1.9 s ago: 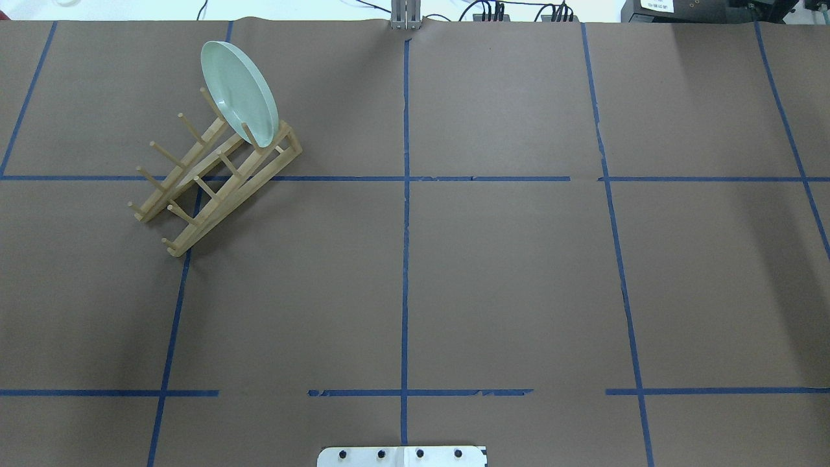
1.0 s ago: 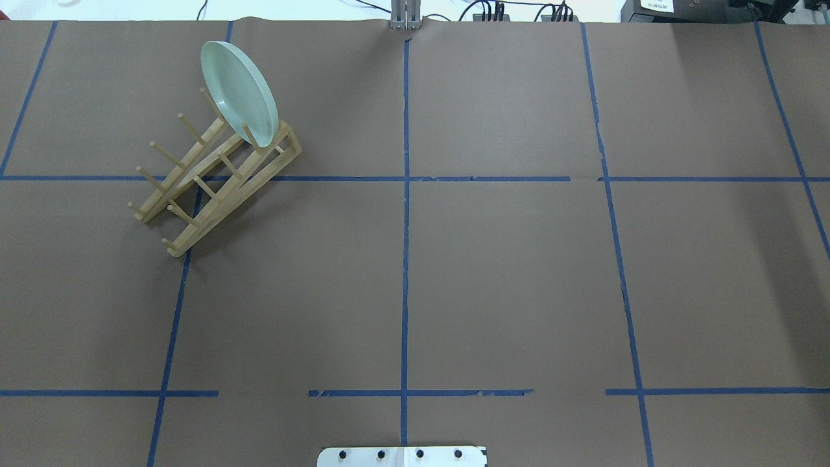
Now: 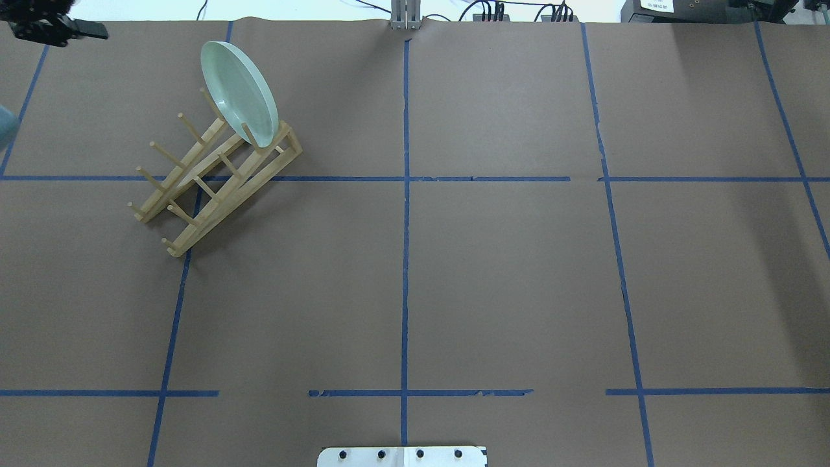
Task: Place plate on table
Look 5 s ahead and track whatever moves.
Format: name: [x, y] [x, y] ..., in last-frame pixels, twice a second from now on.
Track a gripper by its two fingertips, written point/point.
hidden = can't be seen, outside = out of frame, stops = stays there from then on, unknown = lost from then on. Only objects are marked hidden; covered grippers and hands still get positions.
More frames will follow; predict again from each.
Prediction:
pale green plate: [240, 93] [240, 93] [240, 93] [240, 93] [241, 93] [237, 84] [214, 55] [193, 35] [202, 39] [252, 160] [288, 245]
robot's left gripper: [108, 31]/outside [186, 67]/[205, 23] [224, 74]/[244, 33] [241, 71]/[255, 45] [249, 61]/[251, 57] [242, 48]/[243, 47] [208, 15]/[209, 14] outside [240, 21]/[242, 19] [324, 201]/[326, 201] [337, 267]/[338, 267]

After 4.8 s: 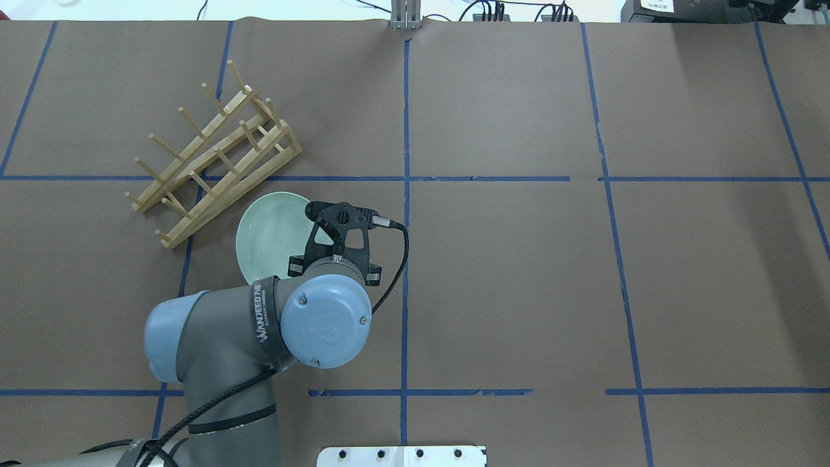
pale green plate: [284, 240] [293, 251] [301, 262] [306, 272] stops
robot's left gripper: [336, 256]/[338, 256] [336, 270]/[338, 270] [332, 264]/[360, 274] [328, 238]/[382, 254] [264, 150]/[323, 153] [82, 78]/[140, 83] outside outside outside outside outside

